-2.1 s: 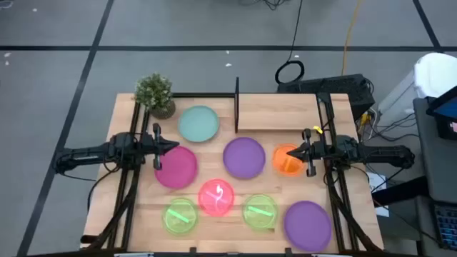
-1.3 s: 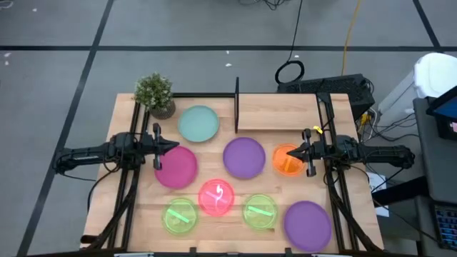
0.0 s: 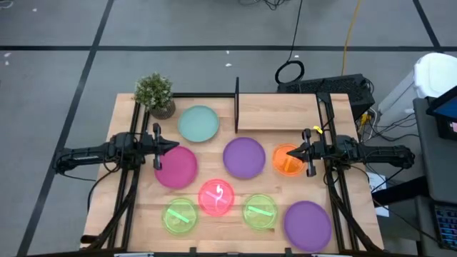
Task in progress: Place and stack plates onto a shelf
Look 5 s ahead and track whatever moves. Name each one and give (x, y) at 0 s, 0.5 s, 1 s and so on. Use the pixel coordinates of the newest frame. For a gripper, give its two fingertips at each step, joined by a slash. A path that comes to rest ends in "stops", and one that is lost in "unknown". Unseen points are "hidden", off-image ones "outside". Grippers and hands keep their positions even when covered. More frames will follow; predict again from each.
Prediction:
robot's left gripper: (179, 145)/(179, 145) (179, 145)/(179, 145) (179, 145)/(179, 145) (179, 145)/(179, 145) (179, 144)/(179, 144) (179, 144)/(179, 144) (179, 144)/(179, 144) (179, 143)/(179, 143) (175, 136)/(175, 137) (186, 134)/(186, 134) (198, 141)/(198, 141)
robot's right gripper: (286, 155)/(286, 155) (286, 155)/(286, 155) (286, 155)/(286, 155) (288, 152)/(288, 152) (295, 141)/(295, 141) (284, 137)/(284, 137) (271, 139)/(271, 139) (264, 146)/(264, 146) (265, 158)/(265, 158) (267, 160)/(267, 160) (260, 172)/(260, 171)

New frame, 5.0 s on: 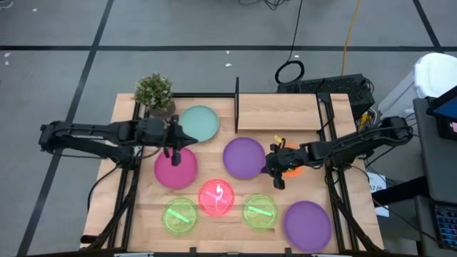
purple plate: (244, 158) (244, 158) (245, 158) (247, 156) (245, 154) (256, 142) (273, 124) (285, 110) (293, 106) (299, 106) (304, 108)
robot's left gripper: (198, 141)/(198, 141) (205, 148)/(205, 149) (205, 149)/(205, 149) (205, 149)/(205, 149) (205, 151)/(205, 151) (206, 155)/(206, 156) stops
robot's right gripper: (260, 172)/(260, 171) (260, 175)/(258, 171) (256, 174)/(256, 172) (255, 173)/(255, 173) (251, 175)/(251, 175) (258, 166)/(258, 166) (270, 148)/(270, 148) (281, 127)/(281, 127) (284, 124)/(284, 124) (290, 120)/(290, 120) (292, 123)/(292, 123)

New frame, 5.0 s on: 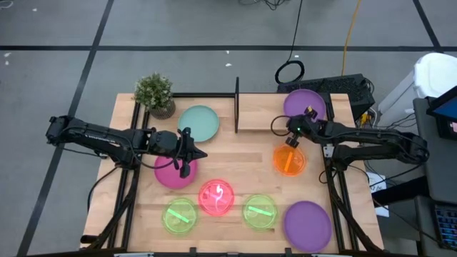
translucent pink plate: (216, 198) (216, 198) (216, 198) (216, 198) (216, 198) (216, 198) (216, 198) (216, 198) (216, 197) (217, 194) (224, 182)
robot's left gripper: (208, 155)/(208, 156) (208, 155)/(208, 156) (208, 155)/(208, 155) (209, 152)/(209, 152) (211, 160)/(211, 160) (212, 194)/(210, 202) (211, 212)/(207, 221) (211, 210)/(209, 219) (210, 211)/(208, 218) (210, 212)/(210, 212) (216, 200)/(216, 200)
robot's right gripper: (292, 123)/(292, 123) (292, 124)/(292, 124) (291, 125)/(293, 123) (290, 124)/(293, 119) (276, 131)/(278, 126) (267, 145)/(267, 139) stops

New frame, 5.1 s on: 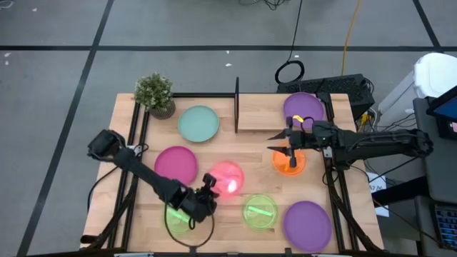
translucent pink plate: (225, 179) (241, 151) (256, 129) (264, 122) (269, 114) (266, 112) (262, 112) (259, 110) stops
robot's left gripper: (219, 195)/(219, 195) (237, 166)/(237, 166) (247, 146)/(247, 146) (262, 134)/(262, 134) (264, 128)/(264, 128) (264, 127)/(264, 127) (261, 124)/(261, 125) (259, 123)/(259, 123) (259, 123)/(259, 124) (259, 124)/(260, 127) (263, 134)/(263, 138)
robot's right gripper: (268, 146)/(267, 139) (274, 147)/(274, 139) (277, 148)/(276, 140) (278, 146)/(278, 138) stops

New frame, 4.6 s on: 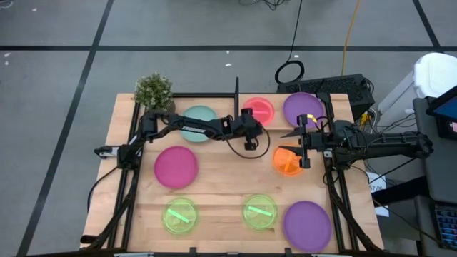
purple plate: (308, 226) (308, 226) (308, 226) (308, 226) (308, 226) (308, 226) (307, 226) (301, 222) (295, 218) (275, 182) (274, 170)
robot's left gripper: (260, 126)/(261, 129) (260, 138)/(260, 142) (243, 169)/(243, 173) (235, 196)/(234, 200) (233, 208)/(233, 212) (235, 210)/(234, 214) (235, 210)/(234, 214) (236, 207)/(235, 211) (248, 194)/(248, 198) (253, 172)/(254, 180) (242, 152)/(248, 162)
robot's right gripper: (279, 146)/(279, 138) (279, 144)/(278, 137) (274, 160)/(273, 153) (277, 187)/(275, 181) (287, 216)/(285, 210) (297, 229)/(296, 224) (295, 207)/(294, 201) (300, 201)/(299, 199) (291, 193)/(291, 193) (285, 160)/(285, 160) (291, 137)/(291, 137)

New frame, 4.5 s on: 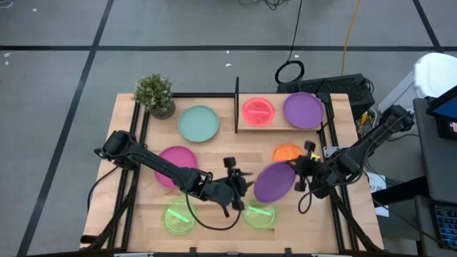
purple plate: (275, 182) (274, 170) (273, 157) (271, 145) (269, 146) (266, 150) (261, 155) (259, 157) stops
robot's left gripper: (253, 172)/(254, 180) (242, 152)/(248, 162) (244, 158)/(249, 169) (249, 148)/(254, 156) (250, 142)/(251, 143) (245, 141)/(245, 142) (238, 150)/(239, 151) (237, 145)/(237, 146) (238, 151)/(238, 152) stops
robot's right gripper: (285, 160)/(285, 160) (291, 137)/(291, 137) (295, 132)/(295, 132) (295, 133)/(295, 133) (288, 141)/(289, 139) (284, 147)/(288, 141) (280, 163)/(282, 153) (273, 187)/(272, 178) (269, 182)/(267, 179) (268, 174)/(267, 174) (267, 173)/(267, 173)

